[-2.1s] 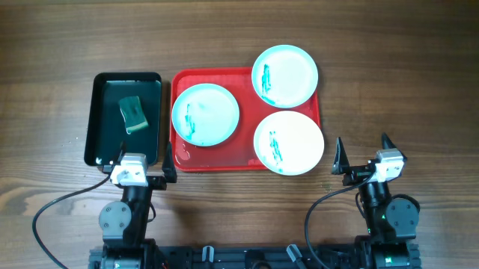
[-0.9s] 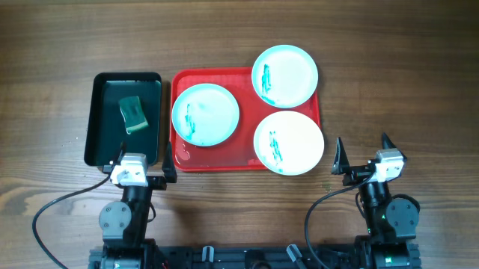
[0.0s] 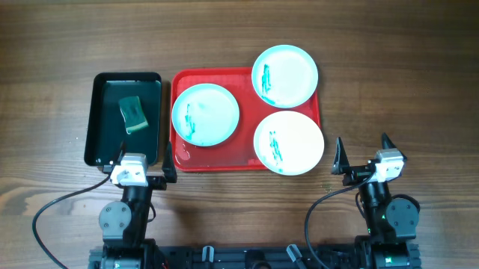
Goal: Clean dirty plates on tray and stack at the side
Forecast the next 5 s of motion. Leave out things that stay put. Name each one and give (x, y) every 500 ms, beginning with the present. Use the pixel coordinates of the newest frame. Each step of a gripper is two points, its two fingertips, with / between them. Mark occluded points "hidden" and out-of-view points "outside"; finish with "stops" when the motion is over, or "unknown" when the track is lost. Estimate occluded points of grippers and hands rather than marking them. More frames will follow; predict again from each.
green sponge: (133, 114) (133, 114) hidden (133, 114) (133, 114) (133, 114) (134, 116) (141, 113) (155, 105) (170, 102) (189, 115)
robot's left gripper: (126, 141)/(167, 143) (119, 134)/(163, 136) (126, 101)/(169, 103) (146, 96)/(182, 89) (99, 112)/(132, 94) (103, 114)/(132, 98) (127, 107)/(140, 101) (131, 112)/(142, 106) (138, 115)/(138, 115) (182, 91)/(182, 91) (193, 109)/(193, 109)
robot's right gripper: (339, 138)/(381, 134) (340, 136)/(384, 128) (342, 105)/(386, 99) (283, 87)/(311, 90) (227, 101)/(248, 99) (235, 110)/(236, 110) (234, 110)/(234, 110) (234, 109)/(234, 109) (233, 108)/(233, 108) (236, 114)/(236, 114) (237, 114)/(238, 114)

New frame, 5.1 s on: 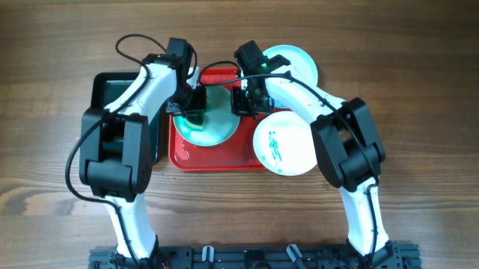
green sponge: (195, 119) (203, 120) (197, 117) (194, 113) (200, 115) (195, 118) (198, 117) (198, 111) (172, 81) (163, 72) (170, 75)
light teal plate: (207, 115) (208, 113) (207, 113) (207, 112) (207, 112) (207, 113) (207, 113) (206, 110) (219, 106) (227, 89) (270, 79)
robot's left gripper: (199, 113)/(199, 113) (201, 113)/(201, 113) (202, 109)/(202, 109) (198, 112)/(198, 112) (194, 103)/(194, 103) (193, 104)/(193, 104) (201, 100)/(201, 100) (197, 100)/(197, 100) (160, 62)/(160, 62) stops
robot's right gripper: (237, 113)/(238, 113) (238, 112)/(238, 112) (238, 112)/(238, 113) (238, 112)/(238, 112) (238, 112)/(238, 112) (238, 112)/(238, 112) (238, 112)/(238, 112) (237, 111)/(238, 111) (245, 111)/(245, 111) (255, 85)/(255, 85) (247, 98)/(247, 98)

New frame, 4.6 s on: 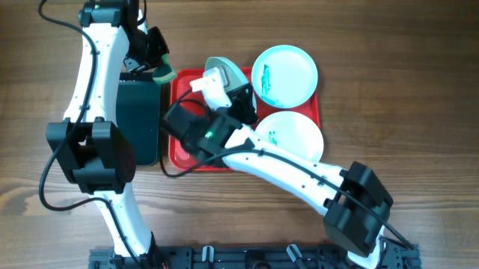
green sponge: (163, 72) (172, 76) (179, 79) (179, 79) (185, 79) (185, 79) (184, 79) (184, 79) (194, 106) (197, 117) (196, 122)
light teal plate: (228, 84) (285, 77) (352, 81) (358, 108) stops
white plate: (288, 143) (288, 143) (288, 143) (288, 143) (288, 143) (287, 143) (258, 136) (229, 124) (218, 120) (216, 120) (214, 121)
robot's left gripper: (162, 62)/(162, 62) (166, 66)/(166, 66) (178, 69)/(178, 69) (178, 69)/(179, 69) (184, 69)/(184, 69) (184, 69)/(184, 69) (184, 69)/(184, 69) (184, 69)/(184, 68) (194, 95)/(194, 95) (219, 123)/(219, 123) (197, 118)/(197, 118)
robot's right gripper: (250, 85)/(250, 85) (255, 98)/(255, 98) (385, 91)/(385, 91) (380, 127)/(386, 132) (323, 133)/(331, 135) (316, 145)/(323, 146) (298, 136)/(298, 136) (255, 125)/(258, 126) (250, 120)/(250, 120) (249, 122)/(249, 122) (244, 123)/(244, 123)

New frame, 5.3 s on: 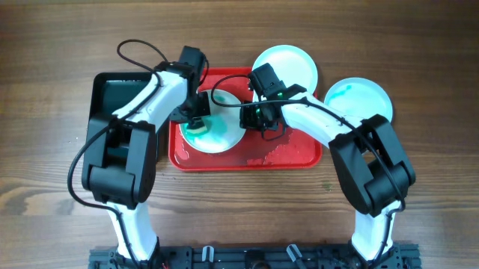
green sponge: (196, 126) (204, 121) (205, 119) (205, 119) (224, 119) (215, 106) (205, 93) stops
white plate: (213, 121) (212, 122) (213, 120) (214, 118) (213, 123) (240, 105) (268, 87) (261, 102) (329, 96) (356, 104) (359, 108)
robot's left gripper: (197, 120)/(197, 120) (222, 107)/(222, 107) (223, 134)/(223, 134) (187, 119)/(187, 119) (225, 112)/(225, 112) (184, 73)/(184, 73) (204, 82)/(204, 82) stops
robot's right gripper: (244, 123)/(245, 123) (246, 121)/(247, 121) (244, 124)/(244, 124) (243, 122)/(243, 122) (243, 124)/(244, 124) (258, 123)/(258, 123) (300, 95)/(300, 95) (284, 100)/(285, 100) (348, 98)/(349, 98) (378, 119)/(389, 127) (307, 90)/(315, 94)

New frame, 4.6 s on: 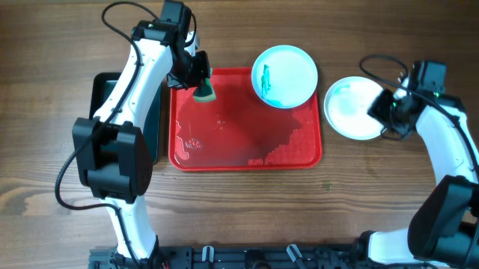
green sponge: (204, 90) (204, 90) (204, 90) (204, 89) (203, 89) (206, 92) (217, 100) (225, 103) (231, 104) (232, 116) (231, 118)
light blue plate: (284, 76) (284, 76) (277, 90) (268, 106) (254, 114) (242, 110) (243, 109) (243, 108) (241, 108) (240, 112) (239, 113)
robot's left gripper: (204, 82)/(204, 82) (204, 82)/(204, 82) (204, 82)/(204, 82) (204, 81)/(204, 81) (202, 77)/(202, 77) (216, 95)/(216, 95) (219, 92)/(219, 92) (229, 99)/(229, 99) (245, 114)/(245, 114) (218, 108)/(218, 108) (246, 108)/(246, 108)
robot's right gripper: (368, 107)/(379, 114) (305, 91)/(313, 95) (298, 122)/(299, 122) (292, 106)/(299, 106) (278, 118)/(278, 118) (272, 117)/(273, 117) stops

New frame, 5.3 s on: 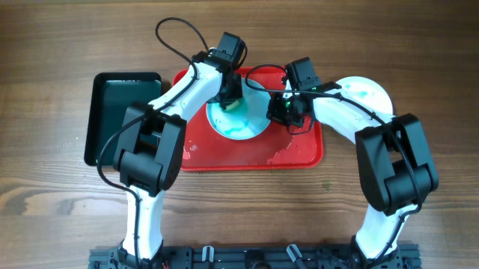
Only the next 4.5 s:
green sponge: (231, 102) (229, 129) (238, 105) (228, 102) (201, 69) (206, 79) (208, 80) (207, 80) (209, 87) (213, 109)
light blue plate: (239, 109) (239, 117) (238, 110) (237, 112) (246, 107) (290, 89) (279, 96) (247, 117) (236, 119) (235, 116)
robot's left gripper: (225, 96)/(225, 96) (235, 125)/(235, 125) (233, 91)/(233, 91) (248, 105)/(248, 105) (195, 65)/(195, 65) (201, 70)/(201, 70) (207, 71)/(207, 71) (206, 71)/(206, 71) (205, 75)/(205, 75) (212, 110)/(212, 110)
robot's right gripper: (269, 116)/(269, 116) (269, 117)/(269, 117) (269, 116)/(269, 116) (268, 115)/(269, 115) (273, 113)/(274, 113) (326, 100)/(327, 100) (301, 94)/(301, 94) (266, 117)/(274, 118) (265, 116)/(265, 116) (267, 117)/(267, 117)

